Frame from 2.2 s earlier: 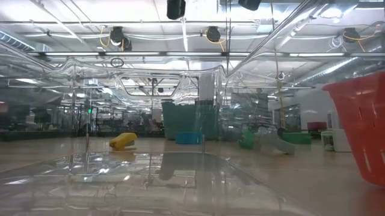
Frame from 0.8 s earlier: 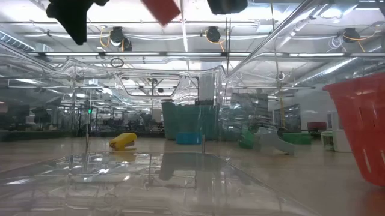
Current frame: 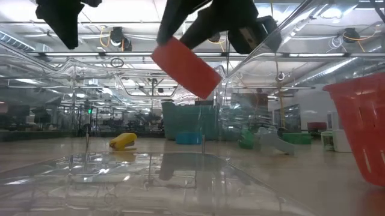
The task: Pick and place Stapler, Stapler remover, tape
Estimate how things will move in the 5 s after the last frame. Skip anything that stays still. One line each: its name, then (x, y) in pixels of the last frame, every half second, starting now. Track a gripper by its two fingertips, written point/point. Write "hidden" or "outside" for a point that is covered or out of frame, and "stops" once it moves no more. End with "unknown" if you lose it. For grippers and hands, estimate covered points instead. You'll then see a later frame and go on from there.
red tape roll: (186, 68) (127, 147) stops
robot's left gripper: (70, 50)/(73, 48) (68, 47)/(70, 45) (77, 45)/(80, 42) (74, 39)/(77, 34) (74, 34)/(77, 29) (78, 33)/(82, 28) (80, 29)/(84, 24) (82, 29)/(85, 23) (108, 43)/(113, 40) (166, 20)/(167, 12) (164, 30)/(166, 24)
robot's right gripper: (164, 57)/(174, 67) outside outside outside outside (211, 20)/(215, 26) (203, 26)/(204, 35) outside outside outside (277, 69)/(278, 69)

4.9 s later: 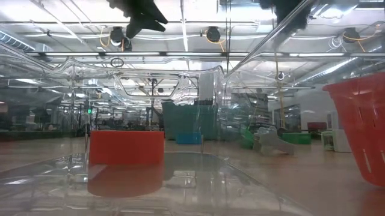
white stapler: (339, 140) (339, 140) (339, 140) (339, 140) (334, 141) (328, 141) (326, 140) (325, 140) (329, 138) (334, 136) (337, 135)
robot's left gripper: (165, 29)/(167, 22) (163, 32)/(165, 26) (162, 33)/(164, 27) (160, 34)/(163, 28) (160, 35)/(163, 29) (160, 36)/(162, 30) (160, 36)/(162, 31) (159, 37)/(162, 31) (161, 42)/(164, 36) (164, 50)/(168, 45) (164, 51)/(167, 46)
robot's right gripper: (274, 52)/(274, 52) (296, 108)/(296, 108) (367, 101)/(366, 103) outside outside (344, 135)/(344, 135) (332, 124)/(332, 124) (334, 129)/(334, 129) (332, 131)/(332, 131) (354, 140)/(354, 140) (354, 114)/(354, 114)

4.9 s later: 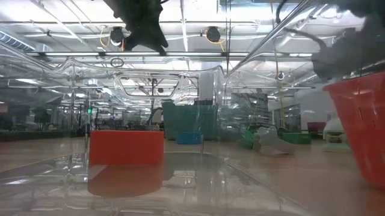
white stapler: (337, 135) (337, 135) (337, 135) (337, 135) (335, 136) (313, 129) (279, 117) (245, 105) hidden hidden hidden
teal basket: (197, 122) (197, 122) (197, 122) (197, 122) (197, 122) (197, 122) (197, 122) (197, 122) (199, 122) (202, 122) (205, 122)
robot's left gripper: (164, 51)/(167, 46) (164, 51)/(167, 46) (165, 47)/(168, 42) (164, 47)/(167, 42) (163, 49)/(165, 43) (163, 48)/(166, 43) (165, 47)/(168, 41) (159, 47)/(161, 41) (155, 50)/(155, 44) (154, 53)/(154, 48) (153, 54)/(153, 48)
robot's right gripper: (359, 129)/(359, 129) (313, 60)/(313, 61) (332, 104)/(318, 106) (358, 121)/(326, 118) (352, 139)/(328, 133) (319, 116)/(311, 115) (229, 55)/(233, 56) (222, 97)/(226, 97) (229, 110)/(234, 109) stops

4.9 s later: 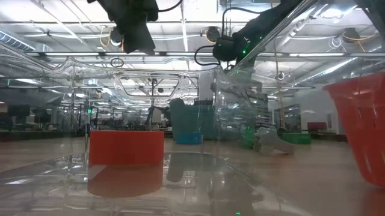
green tape roll: (297, 138) (297, 138) (297, 138) (297, 138) (297, 138) (299, 138) (306, 139) hidden hidden hidden hidden
robot's left gripper: (153, 54)/(154, 48) (153, 54)/(153, 49) (153, 53)/(153, 48) (152, 53)/(152, 47) (152, 53)/(152, 47) (154, 52)/(154, 46) (158, 47)/(158, 41) (167, 29)/(167, 21) outside outside outside
robot's right gripper: (230, 111)/(237, 109) (209, 70)/(216, 73) (254, 65)/(257, 67) (291, 106)/(290, 105) (298, 133)/(296, 130) (302, 146)/(303, 143) (296, 141)/(297, 141) (215, 12)/(215, 15) outside outside outside

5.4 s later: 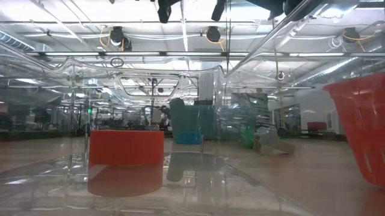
red tape roll: (127, 147) (127, 147) (127, 147) (127, 147) (127, 147) (121, 147) (115, 146) (113, 146) stops
green tape roll: hidden hidden (145, 2) hidden (186, 13) (132, 14) (78, 15) (46, 82) (24, 152) (19, 162) (12, 164)
clear plastic bin: (150, 117) (150, 117) (150, 117) (150, 117) (150, 117) (145, 117) (139, 118) stops
robot's left gripper: outside outside (145, 10)/(144, 7) outside (179, 36)/(179, 31) (120, 28)/(119, 21) (87, 30)/(84, 21) (91, 90)/(89, 85) (115, 83)/(107, 50) (182, 35)/(182, 35) (183, 84)/(183, 84)
robot's right gripper: outside outside outside (272, 27)/(273, 31) (280, 23)/(280, 25) (278, 27)/(278, 27) (275, 25)/(275, 25) (272, 21)/(272, 21) (272, 21)/(272, 21) (271, 23)/(271, 24) (267, 25)/(267, 25)

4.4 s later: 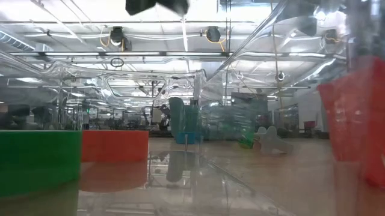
red tape roll: (112, 146) (112, 147) (114, 148) (123, 147) (133, 147) stops
green tape roll: (20, 162) (14, 164) (10, 166) (19, 166) (28, 166) stops
clear plastic bin: (135, 118) (136, 118) (139, 118) (148, 117) (158, 117) stops
robot's left gripper: (186, 17)/(188, 14) (181, 84)/(181, 84) (192, 83)/(192, 83) (215, 56)/(215, 56) outside (156, 14)/(156, 14) (147, 55)/(147, 55) (153, 43)/(153, 43) (149, 27)/(149, 26) stops
robot's right gripper: (272, 23)/(272, 23) (268, 24)/(268, 25) (266, 25)/(266, 26) (266, 25)/(266, 25) (292, 38)/(292, 40) outside outside (289, 76)/(288, 78) (268, 110)/(269, 115) (264, 115)/(265, 121) (258, 118)/(260, 125)

